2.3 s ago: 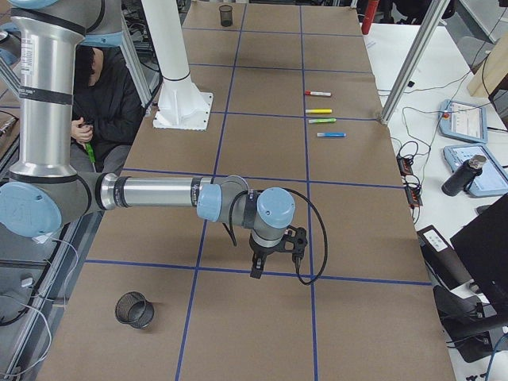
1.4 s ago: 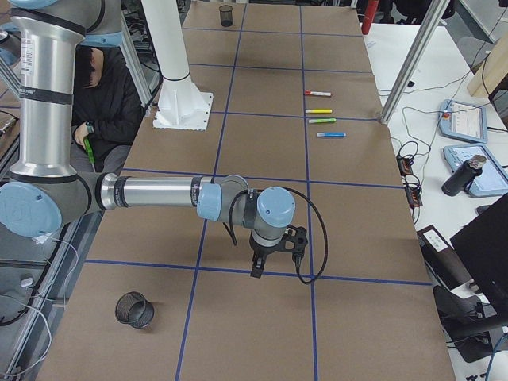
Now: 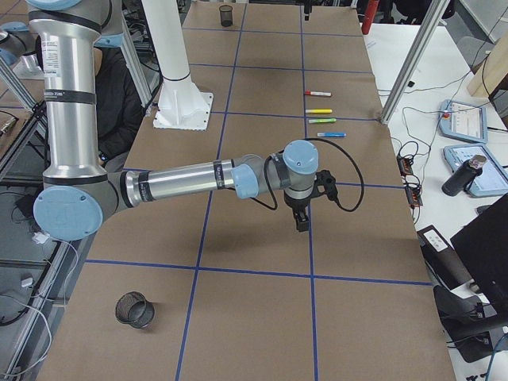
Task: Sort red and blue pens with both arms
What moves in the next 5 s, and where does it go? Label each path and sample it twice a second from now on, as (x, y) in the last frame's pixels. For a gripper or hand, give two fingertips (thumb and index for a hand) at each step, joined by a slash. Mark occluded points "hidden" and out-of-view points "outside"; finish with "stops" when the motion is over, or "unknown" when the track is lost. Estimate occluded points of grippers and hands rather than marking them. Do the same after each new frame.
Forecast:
white pen with red cap: (317, 94) (317, 94) (317, 94) (317, 94) (317, 94) (317, 94) (317, 94) (317, 94) (322, 85) (329, 70) (333, 51)
hand on the left: outside (79, 161)/(80, 168) (80, 162)/(81, 170) (82, 164)/(83, 171) (84, 164)/(87, 170) stops
hand on the right: outside outside outside (83, 160)/(81, 170) (77, 144)/(76, 151) (74, 133)/(73, 139) stops
robot's left gripper: (308, 17)/(306, 24) (312, 54)/(310, 62) (319, 74)/(318, 82) (314, 87)/(313, 96) (312, 90)/(311, 100) (311, 92)/(310, 99) (311, 93)/(310, 99) (311, 96)/(310, 97) (316, 90)/(316, 92) (321, 72)/(322, 73) (326, 53)/(327, 54)
robot's right gripper: (292, 203)/(300, 227) (304, 182)/(314, 204) (305, 176)/(314, 198) (309, 162)/(313, 183) (308, 159)/(313, 180) (308, 159)/(312, 180) (309, 158)/(313, 179) (309, 157)/(313, 178) (314, 149)/(316, 170) (322, 132)/(323, 150) (329, 123)/(332, 138)

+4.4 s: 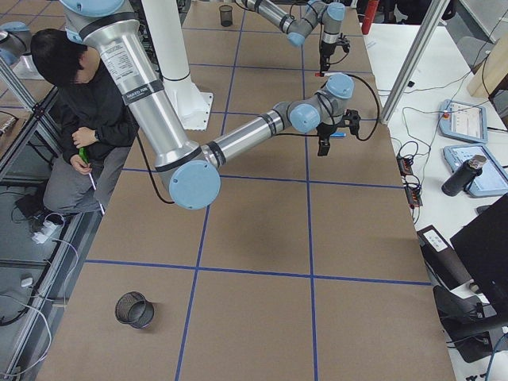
white pen with red cap: (328, 75) (332, 56) (334, 41) (335, 34) (334, 29) (329, 27) (324, 23) (319, 20) (315, 18) stops
robot's left gripper: (320, 77)/(321, 79) (326, 57)/(326, 59) (327, 42)/(328, 44) (328, 36)/(329, 37) (326, 33)/(327, 34) (322, 31)/(323, 32) (314, 26)/(314, 27) (309, 24)/(309, 25) stops
robot's right gripper: (319, 136)/(320, 155) (328, 125)/(331, 140) (327, 121)/(330, 135) (323, 123)/(325, 135) (322, 126)/(324, 136) (322, 129)/(324, 138) (321, 131)/(323, 139) (319, 134)/(320, 142) (319, 135)/(320, 141) (320, 136)/(320, 139) (328, 131)/(328, 134)

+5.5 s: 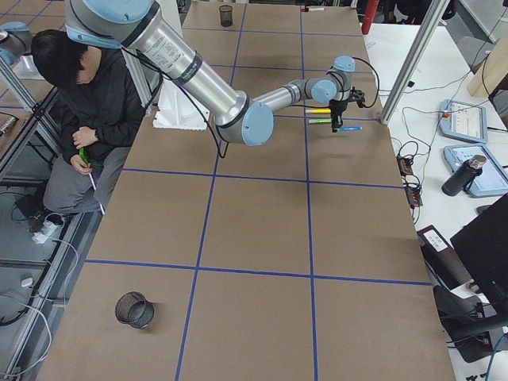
blue pen: (348, 129) (356, 131) (365, 137) (370, 144) (371, 154) (371, 169) (372, 184) (370, 198) (366, 210) (363, 219) (362, 222)
white pen with red cap: (313, 10) hidden hidden hidden hidden hidden hidden hidden hidden hidden (225, 11)
green-handled reacher tool: (91, 177) (91, 177) (90, 176) (90, 178) (87, 184) (72, 203) (56, 221) (42, 222) (29, 200) (19, 179) (16, 164)
hand on the left: (86, 164)/(90, 170) (86, 164)/(90, 170) (86, 168)/(88, 175) (86, 170)/(88, 177) (87, 170)/(87, 178) (82, 172)/(82, 181) (77, 175)/(77, 184) (74, 175)/(74, 183) (74, 169)/(75, 176) (73, 164)/(76, 170) (75, 161)/(76, 166)
hand on the right: (75, 133)/(73, 138) (77, 133)/(74, 141) (83, 150)/(81, 159) (89, 161)/(89, 170) (94, 164)/(97, 173) stops
robot's left gripper: (304, 11)/(304, 12) outside/(292, 0) outside outside outside outside (223, 0)/(225, 1) stops
robot's right gripper: (334, 130)/(335, 132) (341, 133)/(342, 135) (350, 136)/(351, 139) (353, 145)/(354, 148) (352, 153)/(353, 155) (352, 159)/(353, 162) (354, 180)/(356, 183) (352, 206)/(355, 210) (348, 218)/(350, 221) (345, 221)/(348, 225) (345, 222)/(347, 225)

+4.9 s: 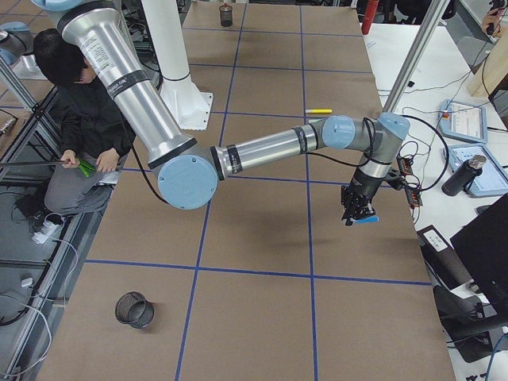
blue pen: (363, 220) (358, 233) (333, 265) (306, 290) (283, 309) hidden hidden hidden hidden hidden hidden
green-handled reacher tool: (16, 164) (14, 161) (14, 160) (14, 158) (14, 158) (14, 158) (16, 164) (20, 174) (24, 184) (32, 198) (40, 216)
hand on the left: (75, 161)/(76, 166) (75, 160)/(77, 165) (76, 160)/(78, 165) outside outside (79, 161)/(78, 166) (80, 162)/(77, 166) (80, 164)/(76, 167) (81, 165)/(76, 168) stops
robot's left gripper: (223, 1)/(226, 1) outside outside outside outside outside outside outside stops
robot's right gripper: (345, 221)/(348, 225) (340, 232)/(343, 236) (310, 263)/(311, 268) (274, 286)/(273, 291) (244, 300)/(243, 305) (194, 308)/(191, 314) (153, 304)/(149, 310) (120, 292)/(115, 297) (108, 286)/(103, 291) (107, 284)/(100, 291) (125, 278)/(98, 304)

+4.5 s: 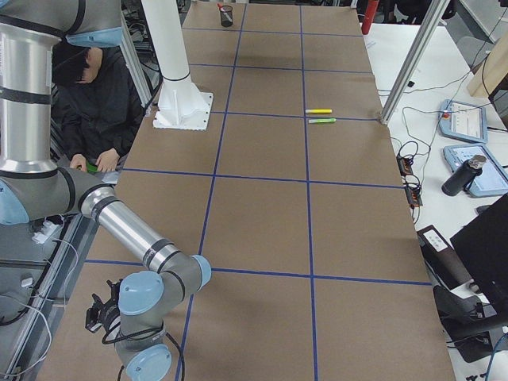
green-handled reacher tool: (32, 198) (40, 216) (49, 233) (69, 229) (87, 205) stops
robot's left gripper: outside outside outside outside/(303, 0) outside/(301, 5) outside/(298, 6) outside/(298, 6) (295, 0)/(298, 6) outside/(298, 5) outside/(297, 3) outside/(292, 4)
robot's right gripper: (107, 284)/(100, 292) (125, 278)/(98, 304) (155, 301)/(128, 328) (209, 321)/(189, 353) (263, 292)/(250, 323) (287, 260)/(280, 289) (301, 239)/(298, 267) (297, 227)/(292, 254) stops

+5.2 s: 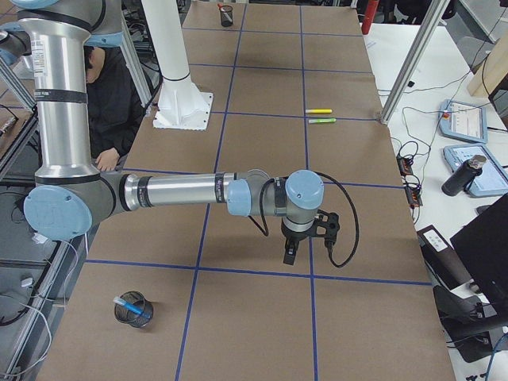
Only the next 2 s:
green-handled reacher tool: (86, 206) (86, 206) (81, 214) (74, 222) (68, 231)
robot's right gripper: (294, 231)/(289, 258) (290, 236)/(284, 263) stops

